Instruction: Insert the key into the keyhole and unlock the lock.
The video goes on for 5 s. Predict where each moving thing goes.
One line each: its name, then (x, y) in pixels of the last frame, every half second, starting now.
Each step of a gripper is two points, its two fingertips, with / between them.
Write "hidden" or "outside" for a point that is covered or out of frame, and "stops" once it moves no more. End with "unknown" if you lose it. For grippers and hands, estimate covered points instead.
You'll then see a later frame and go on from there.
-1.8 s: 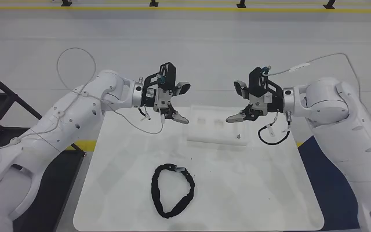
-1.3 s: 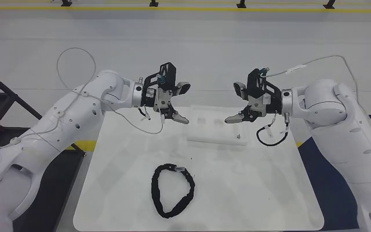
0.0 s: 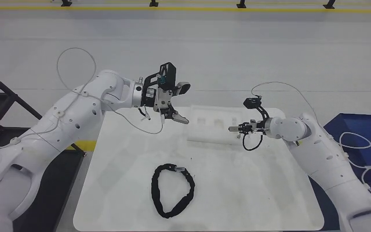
small silver key: (238, 136) hidden hidden (238, 136) (238, 136) (238, 136) (237, 134) (235, 127) (238, 116) (248, 105) (257, 101)
robot's right gripper: (228, 129)/(248, 126) (225, 130)/(246, 130) (225, 130)/(246, 130) (223, 133)/(248, 132) (226, 135)/(246, 134) (232, 136)/(239, 136) (237, 137)/(237, 137) (237, 130)/(237, 130) (233, 120)/(234, 120) (250, 103)/(250, 103) (264, 99)/(264, 99)

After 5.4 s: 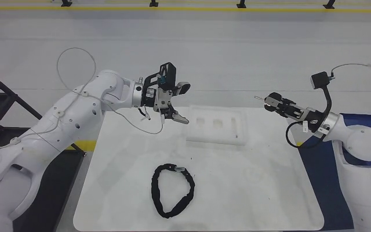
small silver key: (261, 99) (261, 99) (261, 99) (261, 99) (261, 99) (261, 99) (261, 99) (261, 99) (258, 102) (245, 111) (233, 120)
black sleeved chain lock: (172, 190) (172, 190) (172, 190) (172, 190) (172, 190) (172, 190) (172, 191) (172, 191) (179, 176) (190, 155) (197, 144)
robot's left gripper: (189, 86)/(188, 124) (184, 117)/(183, 151) (179, 144)/(175, 177) (179, 149)/(174, 181) (180, 154)/(172, 185) (181, 157)/(173, 184) (181, 162)/(176, 179) (180, 170)/(180, 171) (186, 154)/(186, 155) (197, 139)/(197, 140) (203, 134)/(203, 135)
robot's right gripper: (264, 99)/(264, 99) (264, 99)/(264, 99) (264, 99)/(264, 99) (264, 99)/(264, 99) (264, 99)/(264, 99) (264, 99)/(264, 99) (264, 99)/(264, 99) (264, 99)/(264, 99) (264, 99)/(264, 99) (246, 112)/(246, 112) (233, 120)/(233, 120)

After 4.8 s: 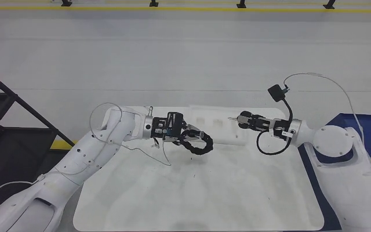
small silver key: (234, 119) (231, 121) (225, 124) (220, 129) (215, 134) (213, 136) stops
black sleeved chain lock: (196, 142) (198, 147) (198, 147) (198, 148) (199, 148) (200, 149) (200, 151) stops
robot's right gripper: (236, 118)/(236, 118) (233, 120)/(233, 120) (227, 123)/(228, 123) (217, 131)/(217, 131) (216, 132)/(216, 132) (215, 133)/(216, 133) (213, 133)/(214, 133) stops

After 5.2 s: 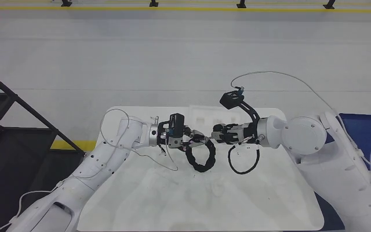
black sleeved chain lock: (201, 153) (200, 153) (200, 153) (200, 153) (196, 153) (191, 153) (192, 158) (192, 159) (193, 160) (195, 162) (196, 163)
robot's left gripper: (205, 139)/(205, 141) (206, 139)/(206, 140) (207, 140)/(207, 141) (206, 141)/(206, 142) (202, 133)/(202, 135) (197, 137)/(197, 138) (200, 145)/(200, 146) stops
robot's right gripper: (211, 135)/(211, 134) (210, 135)/(210, 135) (209, 136)/(209, 136) (201, 144)/(218, 128) (206, 153)/(223, 127) (206, 161)/(221, 130) (213, 161)/(216, 118) (209, 151)/(209, 130) (208, 145)/(209, 135) (206, 142)/(206, 141) (206, 143)/(206, 141)

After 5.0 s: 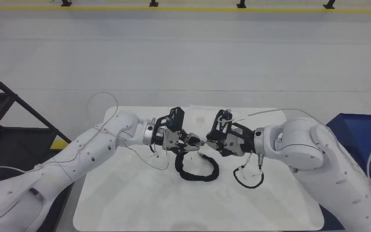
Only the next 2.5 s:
small silver key: (208, 142) (204, 153) (203, 166) stops
robot's left gripper: (201, 145)/(200, 146) (191, 154)/(191, 155) (191, 165)/(191, 167) (193, 111)/(197, 142) (188, 76)/(193, 110) (191, 72)/(196, 104)
robot's right gripper: (206, 143)/(206, 141) (215, 153)/(229, 119) (219, 156)/(232, 122) (222, 150)/(234, 118) (233, 124)/(241, 91) (237, 116)/(242, 83)

